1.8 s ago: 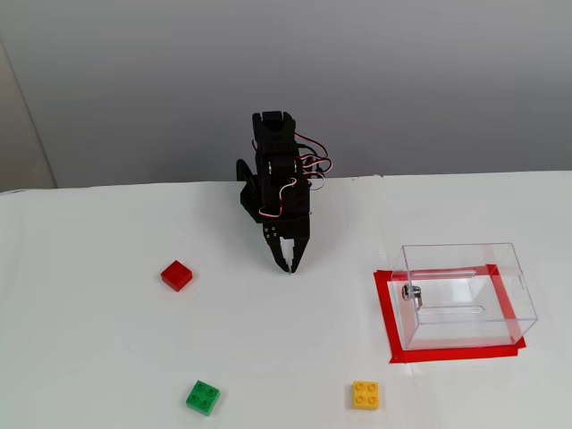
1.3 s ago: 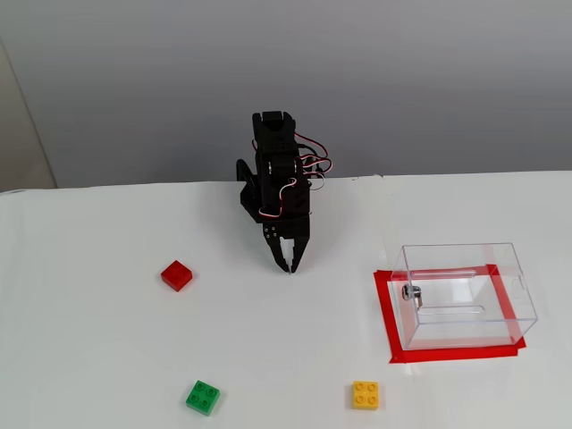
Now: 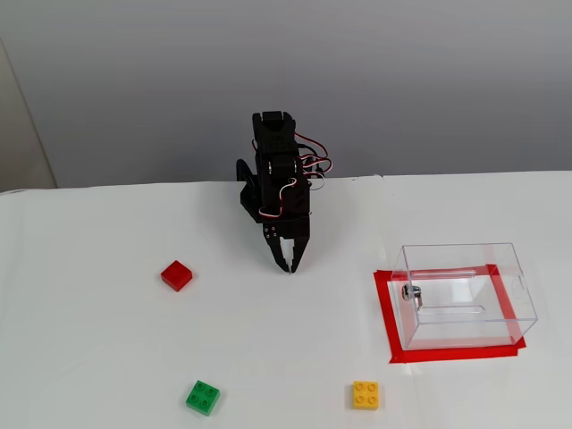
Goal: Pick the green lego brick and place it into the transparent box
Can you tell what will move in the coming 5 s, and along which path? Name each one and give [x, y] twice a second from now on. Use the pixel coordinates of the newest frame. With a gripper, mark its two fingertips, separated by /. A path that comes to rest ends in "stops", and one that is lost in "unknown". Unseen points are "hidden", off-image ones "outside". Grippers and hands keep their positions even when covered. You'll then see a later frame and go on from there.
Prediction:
black gripper: [288, 272]/[293, 272] [288, 272]/[293, 272] [289, 268]/[295, 269] [291, 263]/[297, 263] [279, 268]/[285, 269] [247, 304]/[253, 307] [228, 348]/[235, 351] [214, 361]/[236, 369] [187, 363]/[238, 380] [180, 380]/[234, 399] [172, 383]/[223, 404]

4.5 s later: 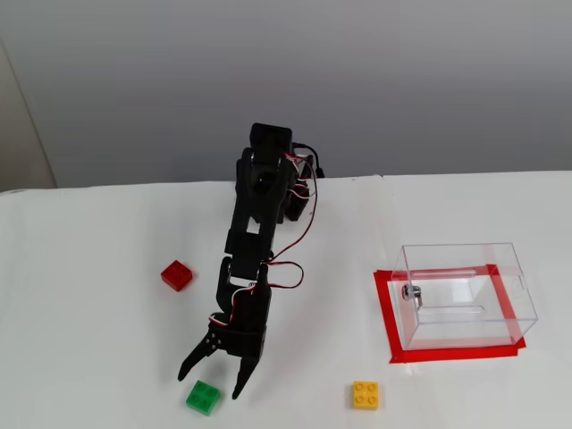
green lego brick: [203, 398] [203, 398] [204, 396] [206, 394] [207, 392] [211, 351] [227, 318] [285, 308] [356, 300] [423, 267] [453, 262]
black gripper: [180, 380]/[234, 399] [172, 383]/[223, 404] [178, 386]/[223, 403] [185, 389]/[222, 401] [192, 391]/[221, 400] [195, 350]/[226, 358] [210, 318]/[243, 323] [267, 312]/[302, 310] [340, 308]/[371, 295] [412, 279]/[433, 258] [446, 274]/[461, 252]

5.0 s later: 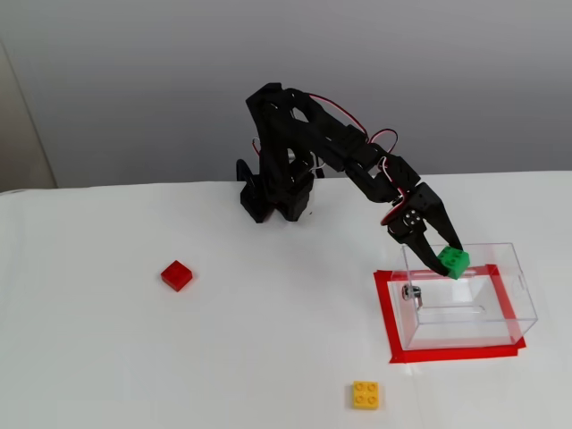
green lego brick: [453, 262] [467, 265] [467, 289] [457, 324] stops
black gripper: [446, 274]/[461, 252] [460, 277]/[474, 255] [465, 283]/[481, 258] [466, 280]/[481, 258] [469, 268]/[474, 262] [438, 276]/[443, 273] [384, 286]/[390, 284] [327, 292]/[333, 292] [312, 283]/[318, 283] [299, 281]/[305, 281] [287, 279]/[293, 280]

